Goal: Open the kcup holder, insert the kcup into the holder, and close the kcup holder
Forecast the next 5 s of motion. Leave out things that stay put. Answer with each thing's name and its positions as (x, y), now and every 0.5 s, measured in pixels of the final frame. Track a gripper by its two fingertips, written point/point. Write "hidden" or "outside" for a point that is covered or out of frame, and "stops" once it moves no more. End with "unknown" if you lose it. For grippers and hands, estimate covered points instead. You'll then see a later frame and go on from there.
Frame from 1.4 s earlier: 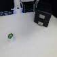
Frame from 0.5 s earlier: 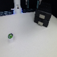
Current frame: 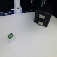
black k-cup holder drawer with gray handle: (43, 15) (43, 15) (43, 15) (43, 15) (43, 15) (43, 15) (43, 15) (42, 17) (42, 18) (42, 19) (42, 20)
robot gripper with teal fingertips: (33, 6)/(42, 7) (35, 8)/(43, 9) (38, 9)/(45, 12) (40, 11)/(46, 14) (39, 16)/(46, 19) (39, 17)/(45, 20) (39, 17)/(44, 19) (39, 19)/(44, 21) (38, 22)/(43, 24) (37, 24)/(43, 27) (36, 26)/(43, 29)

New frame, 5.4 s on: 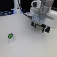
white k-cup with green lid: (11, 38) (11, 38) (11, 38) (11, 38) (11, 38) (11, 38) (11, 38) (11, 38) (11, 38) (11, 37) (13, 32)
robot gripper with teal fingertips: (35, 28)/(42, 32) (34, 28)/(43, 33) (31, 28)/(38, 35) (27, 28)/(32, 38) (21, 29)/(23, 40) (16, 29)/(17, 40) (13, 29)/(12, 40) (12, 31)/(11, 42) (12, 34)/(11, 44) (12, 35)/(11, 43) (14, 30)/(14, 36)

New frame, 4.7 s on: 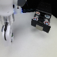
white k-cup with green lid: (11, 37) (15, 28) (19, 19) (26, 13) (33, 9) (38, 9) (41, 10) (43, 12) (43, 15) (43, 15) (42, 16)
robot gripper with teal fingertips: (11, 35)/(11, 42) (15, 26)/(16, 32) (19, 17)/(21, 23) (25, 11)/(28, 16) (31, 8)/(35, 11) (36, 9)/(40, 11) (39, 10)/(43, 12) (40, 12)/(45, 14) (41, 15)/(46, 17) (41, 15)/(45, 17) (39, 16)/(44, 18)

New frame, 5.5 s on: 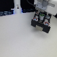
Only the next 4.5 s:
white k-cup with green lid: (42, 17) (41, 19) (41, 19) (41, 19) (41, 19) hidden hidden hidden hidden hidden
black k-cup holder drawer with gray handle: (41, 22) (41, 22) (41, 22) (41, 22) (41, 22) (41, 22) (41, 21) (42, 20) (42, 19) (42, 17)
robot gripper with teal fingertips: (39, 18)/(44, 19) (39, 17)/(46, 18) (39, 16)/(48, 17) (39, 16)/(48, 18) (38, 22)/(48, 24) (35, 30)/(46, 32) (35, 31)/(45, 32) (37, 30)/(46, 30) (39, 30)/(46, 28) (40, 24)/(46, 23)

